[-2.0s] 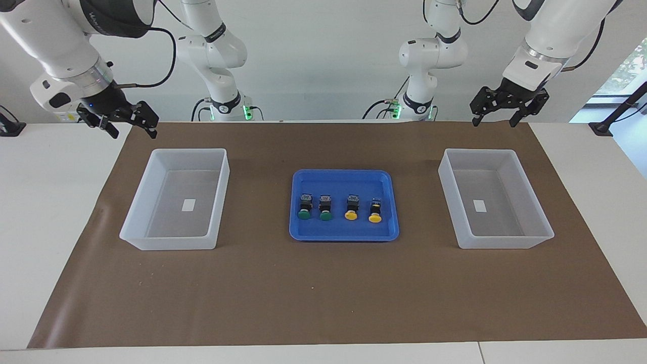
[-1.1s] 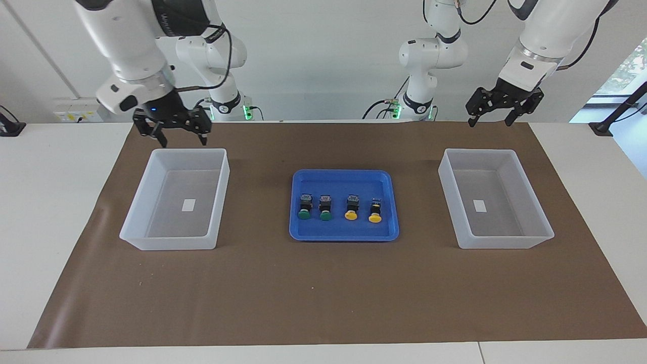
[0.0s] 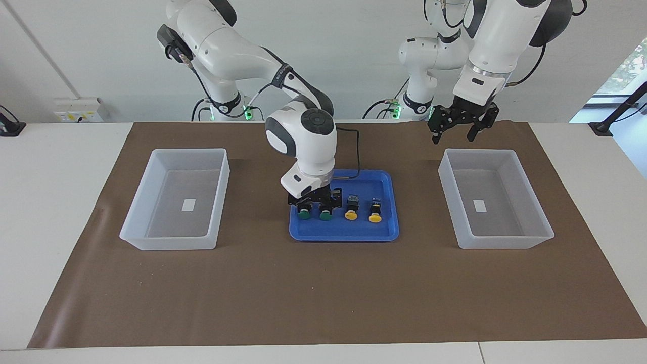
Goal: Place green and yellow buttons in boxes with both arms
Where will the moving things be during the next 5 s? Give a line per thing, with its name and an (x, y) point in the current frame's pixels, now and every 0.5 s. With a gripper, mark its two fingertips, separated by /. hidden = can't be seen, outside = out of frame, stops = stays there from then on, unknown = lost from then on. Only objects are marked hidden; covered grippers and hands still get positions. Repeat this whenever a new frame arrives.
green button: (326, 207) (326, 207) (326, 207) (326, 207) (325, 207) (324, 206) (323, 206) (286, 199) (204, 184) (176, 199) (183, 199)
robot's left gripper: (437, 142)/(469, 140) (431, 152)/(461, 151) (402, 176)/(430, 176) (401, 180)/(429, 182) (410, 182)/(438, 184) (411, 182)/(439, 184) (411, 182)/(439, 184) (409, 185)/(437, 187) (379, 197)/(404, 200) (371, 203)/(394, 206) (370, 206)/(392, 208)
robot's right gripper: (300, 211)/(328, 213) (294, 214)/(314, 216) (299, 210)/(316, 212) (313, 204)/(330, 206) (319, 205)/(336, 206) (316, 206)/(332, 206) (316, 206)/(329, 206) (305, 193)/(319, 194) (198, 180)/(214, 178) (169, 199)/(184, 197) (170, 197)/(191, 194)

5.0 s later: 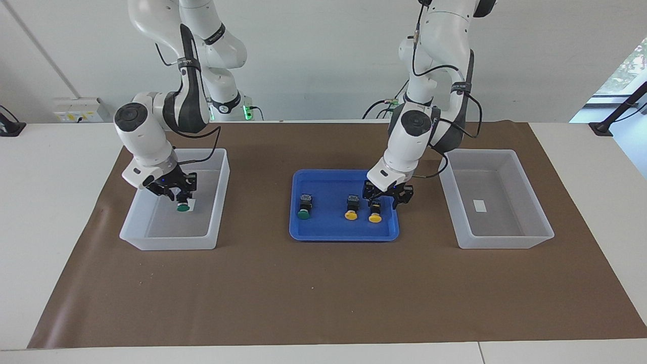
green button: (182, 199) (190, 200) (190, 200) (190, 200) (190, 200) (190, 200) (190, 200) (190, 200) (190, 200) (194, 200) (196, 199)
green button: (304, 207) (304, 207) (304, 207) (304, 207) (304, 207) (304, 207) (306, 207) (295, 200) (218, 193) (174, 204) (178, 211)
yellow button: (375, 211) (375, 211) (375, 211) (375, 211) (375, 211) (379, 209) (443, 191) (484, 184) (480, 192) (476, 196) (476, 196)
robot's left gripper: (370, 206)/(393, 208) (367, 207)/(388, 209) (368, 207)/(387, 208) (367, 206)/(384, 208) (370, 207)/(380, 208) (377, 200)/(386, 200) (443, 175)/(453, 176) (482, 179)/(491, 180) (481, 181)/(491, 183) (482, 169)/(511, 176) (389, 174)/(418, 178)
robot's right gripper: (171, 198)/(190, 195) (185, 186)/(218, 182) (276, 190)/(308, 190) (294, 206)/(322, 206) (295, 206)/(318, 206) (299, 207)/(315, 206) (302, 206)/(316, 205) (289, 200)/(302, 200) (178, 179)/(193, 178) (169, 196)/(185, 193) (137, 160)/(173, 157)

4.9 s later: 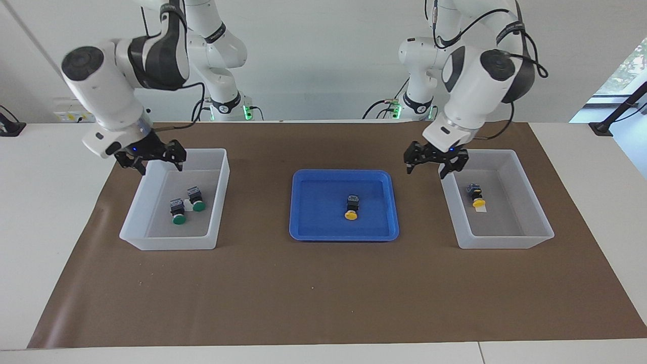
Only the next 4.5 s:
yellow button: (352, 207) (352, 207) (352, 207) (352, 207) (357, 208) (379, 200) (447, 193) (471, 199) (467, 203) (467, 203)
robot's left gripper: (412, 171)/(443, 176) (346, 190)/(374, 192) (343, 204)/(369, 204) (345, 206)/(367, 206) (350, 207)/(361, 207) (406, 186)/(419, 185) (475, 186)/(488, 188) (470, 182)/(498, 185) (490, 154)/(523, 154) (486, 125)/(520, 124)
robot's right gripper: (149, 177)/(182, 173) (115, 136)/(151, 135) (110, 144)/(147, 144) stops

